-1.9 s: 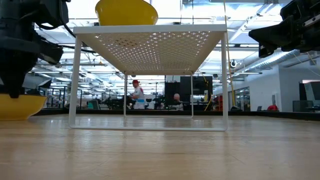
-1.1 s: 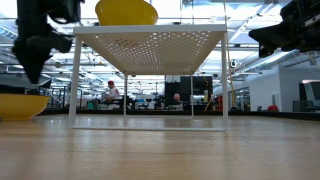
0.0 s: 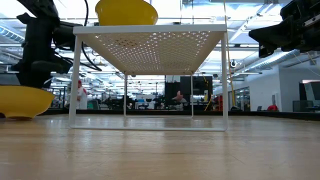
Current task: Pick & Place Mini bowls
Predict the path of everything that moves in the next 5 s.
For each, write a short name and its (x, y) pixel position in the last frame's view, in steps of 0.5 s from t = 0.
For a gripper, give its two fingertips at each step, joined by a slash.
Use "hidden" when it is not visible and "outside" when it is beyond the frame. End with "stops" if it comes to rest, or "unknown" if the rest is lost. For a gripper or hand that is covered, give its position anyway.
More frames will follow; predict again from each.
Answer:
yellow mini bowl: (18, 102) (19, 103) (21, 105) (23, 105) (26, 105) (54, 76) (76, 30) (101, 4) hidden (122, 1) (123, 5)
robot's left gripper: (28, 96)/(30, 97) (24, 97)/(27, 97) (29, 97)/(35, 97) (25, 97)/(30, 97) (23, 100)/(23, 100) (47, 76)/(48, 76) (69, 38)/(69, 38) (88, 6)/(88, 5) outside (116, 16)/(116, 16) (119, 26)/(119, 24)

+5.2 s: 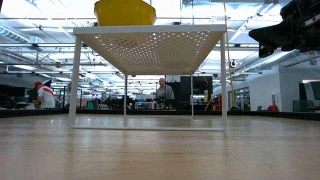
robot's left gripper: (119, 28)/(120, 25) (119, 28)/(120, 25) (121, 28)/(121, 25) (112, 16)/(111, 13) outside (22, 5)/(20, 1) outside outside outside outside outside

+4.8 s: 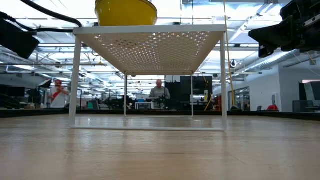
yellow mini bowl: hidden hidden hidden hidden hidden hidden hidden (0, 100) (0, 99) (3, 81) (13, 21)
robot's left gripper: outside outside outside outside outside outside outside outside outside outside (21, 28)/(21, 28)

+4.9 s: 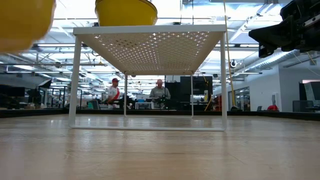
yellow mini bowl: (13, 21) hidden hidden hidden (125, 0) (125, 3) (125, 4) (126, 5) stops
robot's left gripper: (9, 41)/(9, 41) outside outside (114, 10)/(114, 10) (118, 20)/(118, 20) (113, 29)/(113, 28) (115, 24)/(115, 23) (115, 27)/(117, 20) (123, 10)/outside outside outside

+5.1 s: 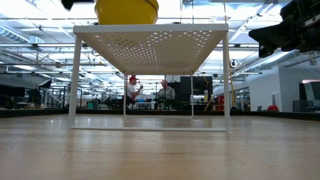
robot's left gripper: (94, 2)/outside (71, 9)/(68, 2) (79, 42)/(76, 37) (80, 48)/(76, 44) stops

